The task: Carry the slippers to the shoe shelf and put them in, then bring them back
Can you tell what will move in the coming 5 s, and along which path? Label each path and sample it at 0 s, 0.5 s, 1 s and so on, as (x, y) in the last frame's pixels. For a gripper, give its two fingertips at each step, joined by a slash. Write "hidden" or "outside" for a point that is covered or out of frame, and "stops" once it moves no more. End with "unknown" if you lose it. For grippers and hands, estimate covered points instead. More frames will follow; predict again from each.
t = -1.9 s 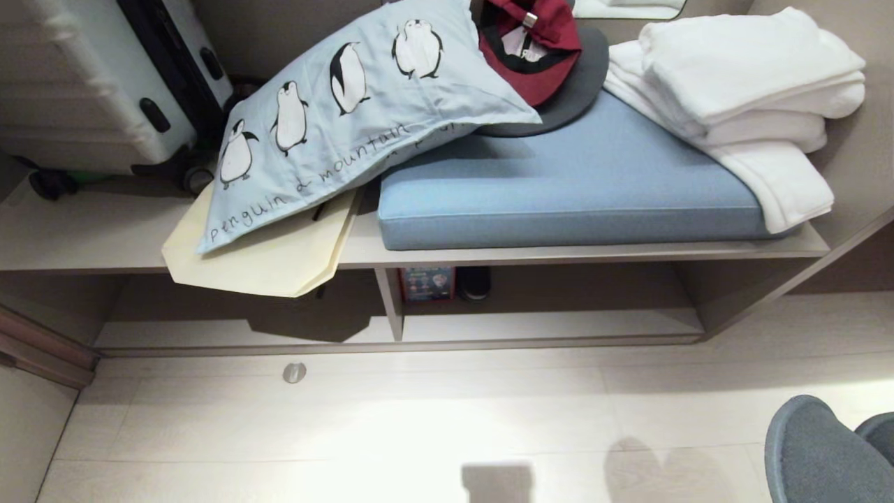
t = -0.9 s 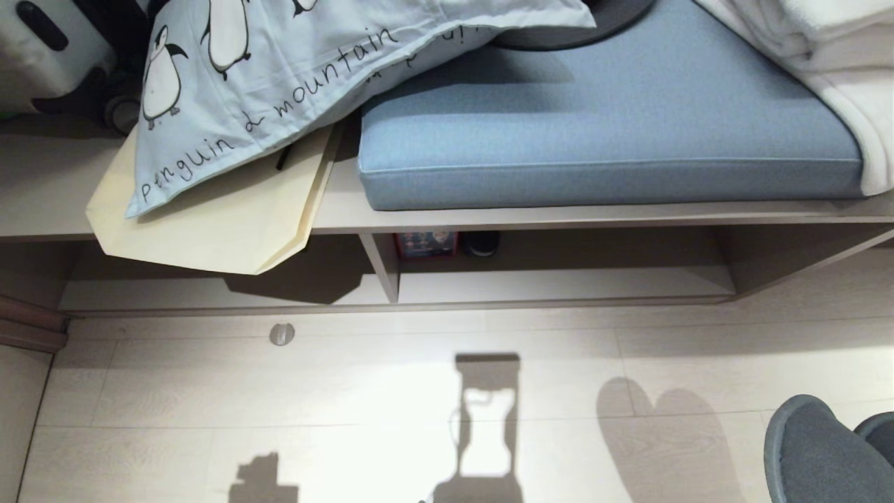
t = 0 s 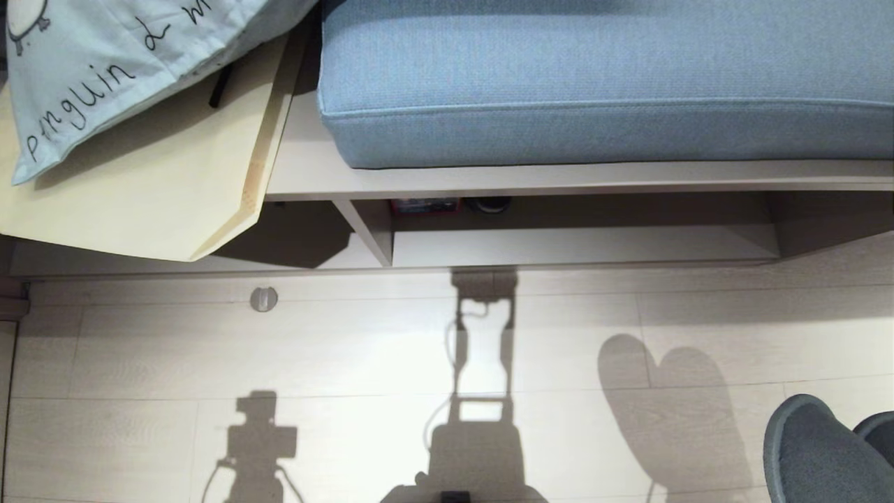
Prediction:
grey-blue slipper: (826, 461) (826, 461) (826, 461) (825, 461) (824, 461) (824, 461) (824, 461) (828, 457) (845, 433) (835, 379) (820, 328)
grey-blue slipper: (881, 444) (881, 444) (881, 444) (880, 444) (880, 444) (880, 444) (880, 444) (882, 435) (889, 389) (886, 333) (880, 286)
robot's right gripper: outside outside outside outside outside outside outside outside outside outside (865, 307)/(869, 307)

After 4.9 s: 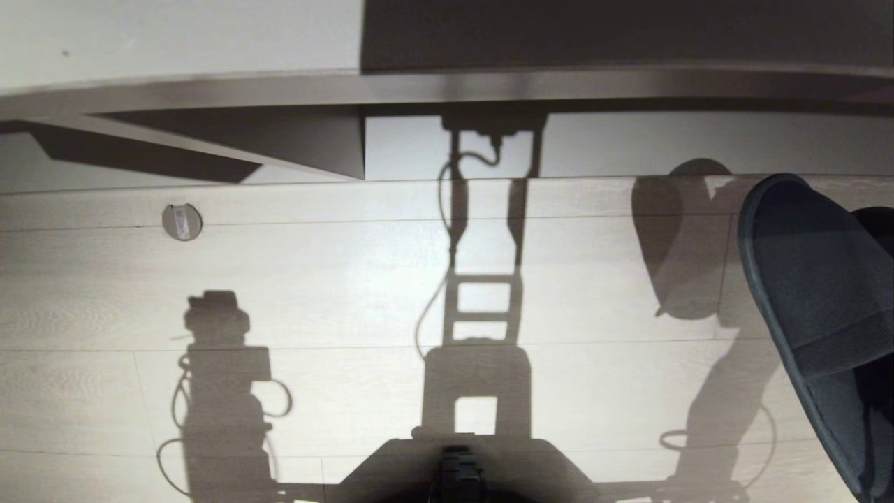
grey-blue slipper: (827, 333) (775, 296) (736, 238) (725, 181) (722, 142) (719, 114) (714, 109) (712, 109) (707, 109) stops
grey-blue slipper: (883, 285) (860, 287) (827, 252) (813, 198) (803, 155) (797, 126) (793, 119) stops
robot's right gripper: (874, 312)/(877, 312) (806, 285)/(809, 284) (773, 221)/(776, 221) (773, 153)/(776, 153) (773, 101)/(776, 101) (780, 49)/(783, 49) (769, 47)/(772, 47) (760, 48)/(780, 47) (740, 47)/(803, 46) (738, 52)/(818, 52) (757, 56)/(847, 56)

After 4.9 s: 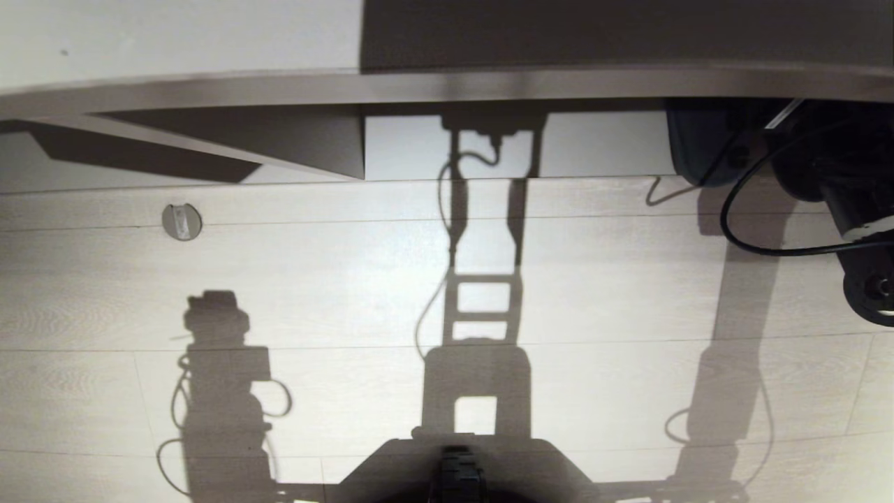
robot's right gripper: (751, 56)/(839, 56) (774, 56)/(871, 57) (791, 83)/(893, 83) (811, 128)/outside (847, 206)/outside outside outside outside outside stops

